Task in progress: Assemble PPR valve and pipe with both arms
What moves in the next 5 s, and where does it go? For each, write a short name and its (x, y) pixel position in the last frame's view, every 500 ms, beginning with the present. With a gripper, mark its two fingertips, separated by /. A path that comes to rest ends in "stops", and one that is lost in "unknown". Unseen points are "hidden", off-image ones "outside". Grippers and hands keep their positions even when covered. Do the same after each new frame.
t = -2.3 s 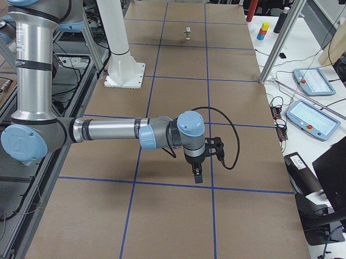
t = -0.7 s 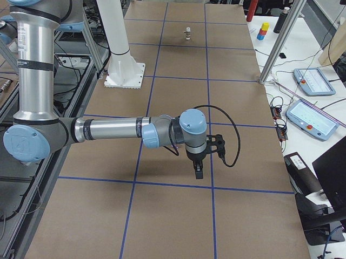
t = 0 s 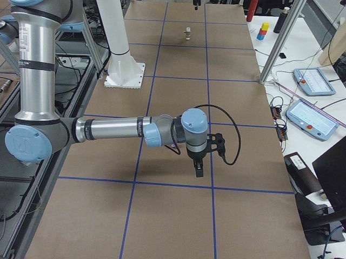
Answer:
white and brass PPR valve: (188, 33) (188, 33) (188, 33) (188, 33) (188, 33) (188, 33) (188, 33) (187, 34) (186, 39) (185, 47) (184, 58)
robot's left gripper: (199, 6)/(196, 10) (192, 21)/(189, 26) (189, 26)/(187, 31) (190, 28)/(187, 33) (191, 30)/(188, 34) (190, 30)/(188, 35) (188, 31)/(186, 35) (188, 32)/(187, 35) (188, 31)/(187, 34) (184, 45)/(184, 48) (185, 59)/(185, 62)

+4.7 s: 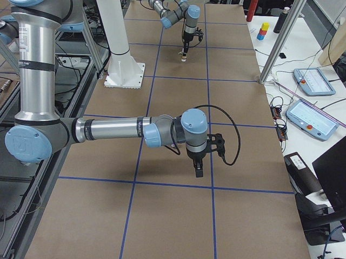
white and brass PPR valve: (184, 55) (185, 62) (186, 69) (187, 73) stops
robot's left gripper: (183, 53)/(183, 56) (187, 64)/(187, 68) (186, 70)/(187, 74) (186, 72)/(186, 75) (186, 72)/(186, 75) (188, 69)/(188, 76) (186, 61)/(186, 68) (182, 46)/(180, 51) (182, 38)/(178, 44) stops
robot's right gripper: (197, 156)/(199, 174) (197, 156)/(199, 174) (197, 156)/(199, 174) (197, 156)/(199, 174) (197, 156)/(199, 174) (197, 156)/(199, 174) (197, 156)/(199, 174) (198, 147)/(201, 164) (194, 136)/(195, 152) (185, 138)/(187, 152) (179, 138)/(181, 151)

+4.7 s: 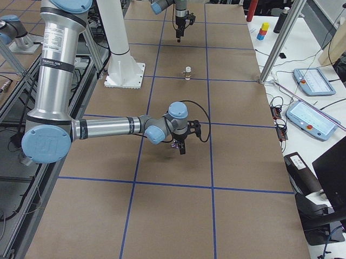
small metal pipe fitting: (175, 145) (175, 145) (175, 145) (177, 142) (183, 132) (190, 121) (190, 96) (189, 73) (188, 66) stops
robot's left gripper: (182, 38)/(178, 43) (182, 38)/(178, 43) (182, 38)/(178, 43) (182, 38)/(178, 44) (182, 38)/(179, 43) (186, 30)/(182, 35) (187, 26)/(183, 32) stops
robot's right gripper: (180, 139)/(183, 153) (179, 136)/(181, 150) (176, 138)/(179, 150) (177, 142)/(178, 146) (180, 137)/(180, 140) (191, 120)/(191, 124) (194, 91)/(194, 94) (191, 70)/(190, 73) (190, 61)/(190, 63) stops

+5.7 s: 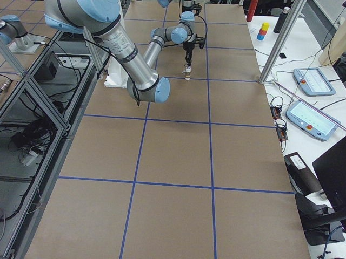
robot's left gripper: (187, 27)/(184, 33) (188, 27)/(184, 33) (188, 28)/(184, 33) (188, 28)/(184, 33) (188, 28)/(184, 33) (188, 28)/(184, 34) (188, 28)/(184, 34) (188, 28)/(184, 33) (188, 27)/(184, 33) (192, 19)/(188, 25) (197, 5)/(192, 10)
robot's right gripper: (190, 64)/(189, 66) (190, 64)/(189, 67) (190, 65)/(189, 67) (190, 65)/(189, 67) (190, 65)/(189, 68) (190, 64)/(189, 69) (190, 62)/(189, 70) (191, 61)/(189, 69) (198, 58)/(196, 67) (208, 73)/(209, 82) (209, 101)/(212, 112)

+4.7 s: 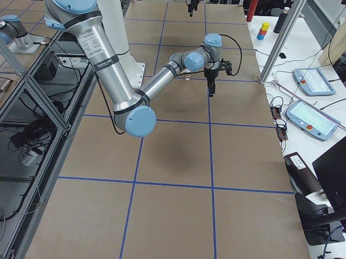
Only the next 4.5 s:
robot's left gripper: (195, 12)/(191, 17) (197, 1)/(192, 6) outside/(189, 1) outside stops
robot's right gripper: (209, 87)/(211, 97) (207, 115)/(212, 127) (201, 136)/(206, 151) (195, 147)/(200, 164) (194, 150)/(198, 167) (194, 151)/(198, 168) (196, 153)/(199, 171) (187, 162)/(188, 181) (183, 162)/(182, 182) (184, 159)/(184, 178)

